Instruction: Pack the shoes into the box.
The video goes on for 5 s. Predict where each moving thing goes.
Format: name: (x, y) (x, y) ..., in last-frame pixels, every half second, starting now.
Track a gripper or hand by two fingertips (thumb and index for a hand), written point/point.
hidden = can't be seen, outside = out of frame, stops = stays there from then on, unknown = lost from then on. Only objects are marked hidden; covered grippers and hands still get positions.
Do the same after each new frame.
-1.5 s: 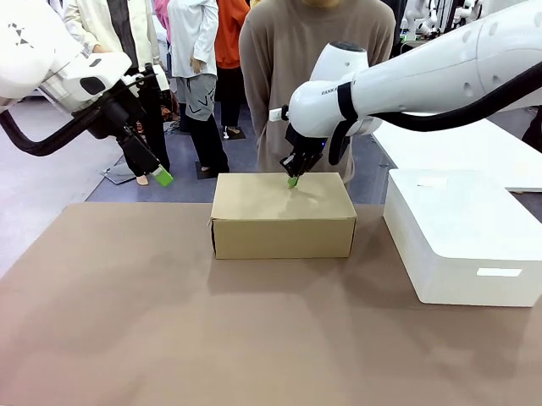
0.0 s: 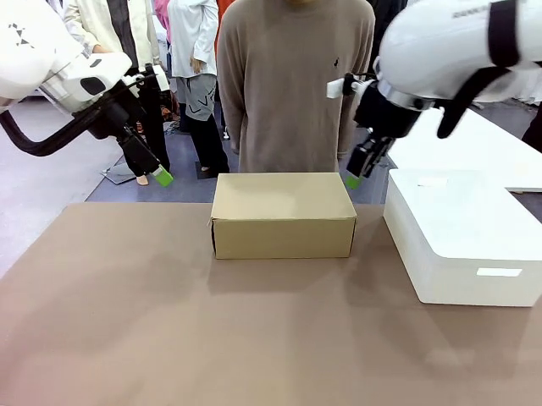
brown cardboard shoe box: (284, 216) (284, 216) (284, 216) (300, 187) (326, 140) (366, 142) (406, 143) (446, 145) stops
hand on the left: outside (217, 177)/(211, 180) (220, 179)/(211, 199) (233, 153)/(224, 185) (252, 107)/(246, 144) outside outside outside (364, 140)/(362, 147) (310, 161)/(306, 167) (268, 181)/(263, 186)
hand on the right: outside (364, 173)/(363, 181) (348, 181)/(358, 199) (351, 154)/(367, 174) (369, 103)/(386, 118) outside outside outside (385, 99)/(393, 104) (375, 127)/(380, 133) (360, 159)/(363, 165)
robot's right gripper: (366, 179)/(352, 188) (404, 197)/(382, 215) (412, 204)/(389, 223) stops

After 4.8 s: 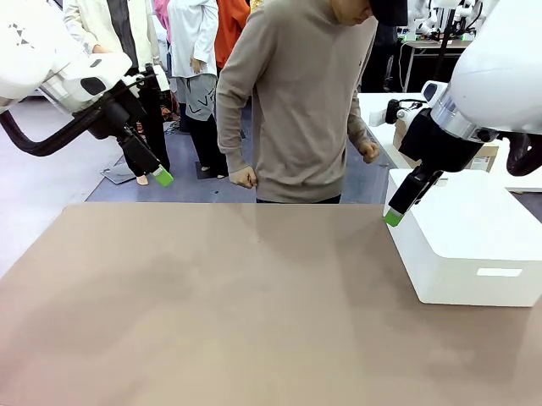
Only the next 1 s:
hand on the left: (255, 183)/(250, 187) (287, 178)/(283, 185) (392, 129)/(401, 146)
hand on the right: (365, 155)/(368, 162) (352, 166)/(356, 170) (379, 106)/(379, 119)

